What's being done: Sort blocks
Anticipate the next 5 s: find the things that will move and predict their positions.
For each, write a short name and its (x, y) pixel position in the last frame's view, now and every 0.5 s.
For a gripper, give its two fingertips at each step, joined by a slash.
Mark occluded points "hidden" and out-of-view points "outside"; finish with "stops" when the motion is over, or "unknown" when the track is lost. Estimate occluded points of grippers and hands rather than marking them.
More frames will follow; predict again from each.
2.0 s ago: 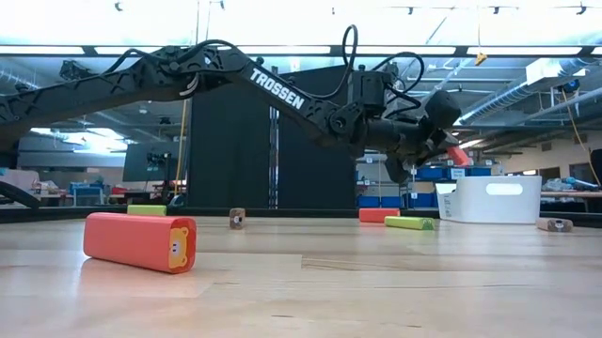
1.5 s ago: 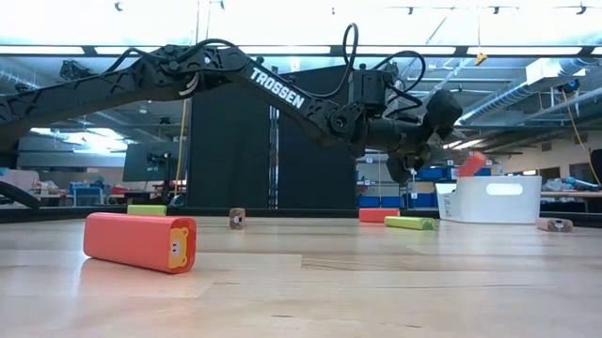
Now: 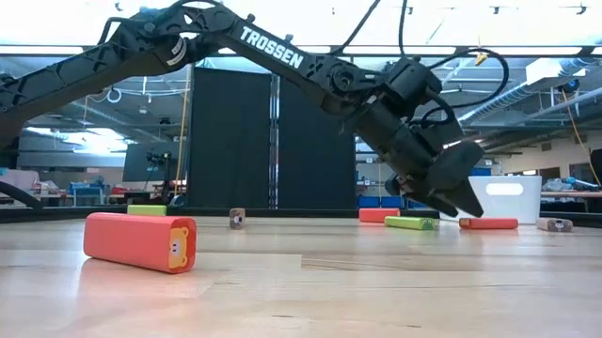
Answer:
slim red block: (488, 223) (488, 223) (480, 210) (458, 169) (460, 159) (466, 160) hidden hidden hidden hidden hidden
robot's left gripper: (459, 214)/(483, 214) (463, 224)/(487, 230) (480, 210)/(491, 210) (453, 149)/(462, 146) (460, 168)/(469, 163) (459, 164)/(467, 159) (455, 167)/(469, 159) (457, 144)/(473, 135) (454, 108)/(455, 108) (355, 64)/(355, 63) (259, 30)/(259, 30)
robot's right gripper: outside outside outside outside outside outside outside outside outside outside (372, 34)/(381, 49)

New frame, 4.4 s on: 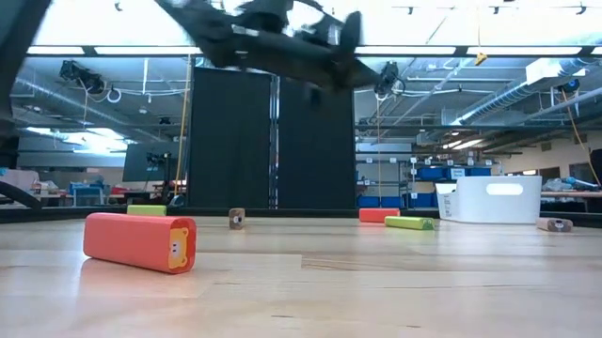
slim green block: (409, 223) (409, 223) (409, 223) (409, 223) (409, 223) (410, 223) (433, 150) hidden hidden hidden hidden
robot's left gripper: (382, 78)/(382, 78) (269, 36)/(269, 36) (243, 28)/(243, 27) (229, 75)/(229, 75) (228, 78)/(228, 77) (226, 88)/(226, 87) (212, 107)/(219, 103) (170, 120)/(176, 120) (154, 152)/(159, 155) (160, 163)/(159, 168) (148, 186)/(140, 189)
robot's right gripper: outside (389, 27)/(398, 41) (372, 136)/(388, 137) (395, 186)/(416, 187) (396, 217)/(419, 215) (401, 231)/(411, 230) (412, 179)/(416, 181) outside outside outside outside

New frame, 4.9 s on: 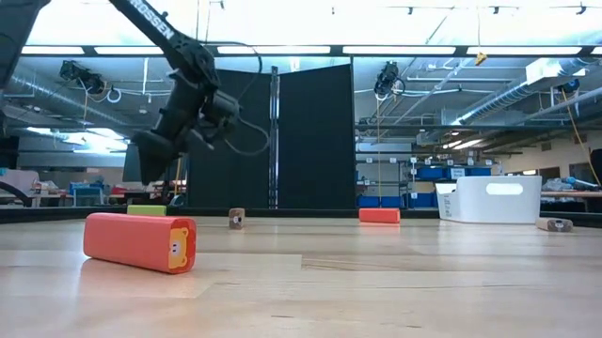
green block: (147, 211) (147, 211) (147, 211) (147, 211) (147, 211) (147, 211) (147, 211) (147, 211) (146, 211) (145, 209) (141, 196)
robot's left gripper: (151, 182)/(143, 185) (148, 197)/(140, 202) (149, 192)/(141, 196) (176, 164)/(186, 167) (155, 171)/(171, 176) (158, 167)/(148, 168) (127, 190)/(110, 194) (141, 202)/(127, 206) (141, 212)/(128, 217) (138, 213)/(133, 215) (133, 199)/(131, 200)

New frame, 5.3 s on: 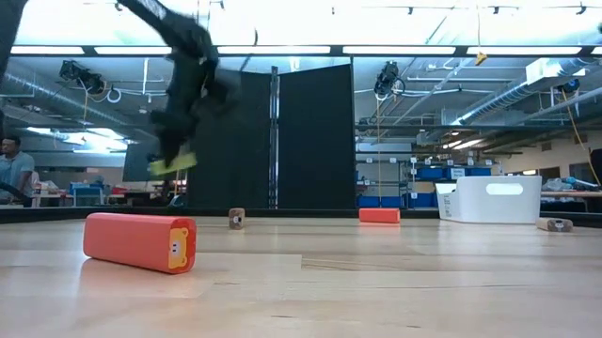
green block: (173, 164) (309, 101) (403, 52) hidden hidden hidden hidden hidden hidden hidden hidden
robot's left gripper: (165, 169)/(163, 170) (302, 118)/(303, 115) (479, 42)/(483, 33) outside outside outside outside (541, 81)/(541, 81) (394, 81)/(394, 81) (278, 50)/(278, 50) (259, 46)/(259, 45)
robot's right gripper: outside outside outside outside outside outside outside outside outside (369, 97)/(380, 105) (375, 186)/(389, 184)

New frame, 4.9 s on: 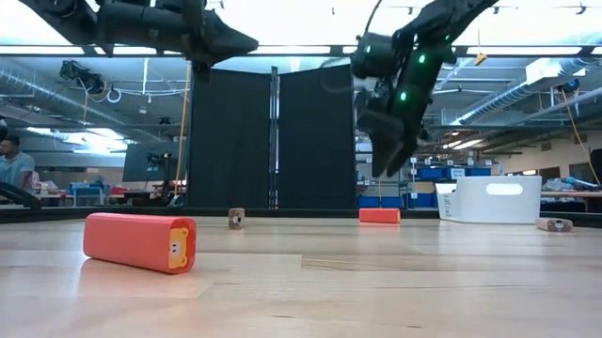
robot's left gripper: (260, 45)/(260, 44) (255, 44)/(256, 43) (255, 53)/(255, 53) (247, 100)/(248, 98) (263, 124)/(268, 118) (233, 157)/(243, 151) (234, 195)/(248, 191) (215, 196)/(232, 195) (223, 197)/(241, 193) (226, 198)/(242, 196) (223, 175)/(263, 160)
robot's right gripper: (373, 176)/(387, 175) (382, 216)/(396, 211) (386, 220)/(389, 219) (398, 156)/(402, 155) (472, 149)/(478, 147) (446, 137)/(468, 129) (423, 89)/(440, 89) (410, 87)/(425, 87) (420, 77)/(435, 77) (420, 69)/(435, 70) (421, 69)/(435, 70)

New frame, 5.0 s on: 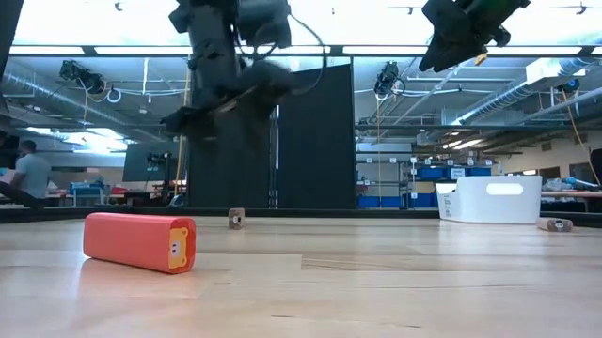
brown block: (237, 219) (237, 219) (232, 206) (221, 176) (21, 9) hidden hidden hidden hidden hidden hidden
red block with bear sticker: (139, 242) (139, 242) (139, 242) (139, 242) (139, 242) (139, 242) (139, 242) (140, 241) (142, 239) (203, 132) (349, 97)
robot's left gripper: (223, 175)/(263, 160) (210, 216)/(255, 217) (223, 228)/(249, 231) (220, 191)/(225, 192) (6, 24)/outside outside outside outside outside outside outside
robot's right gripper: (421, 69)/(435, 70) (420, 68)/(435, 68) (420, 68)/(435, 68) (420, 66)/(433, 68) (405, 51)/(416, 59) outside/(332, 29) (204, 75)/(226, 97) (111, 195)/(164, 193) (134, 264)/(173, 257) (196, 164)/(203, 165) (352, 98)/(356, 98)

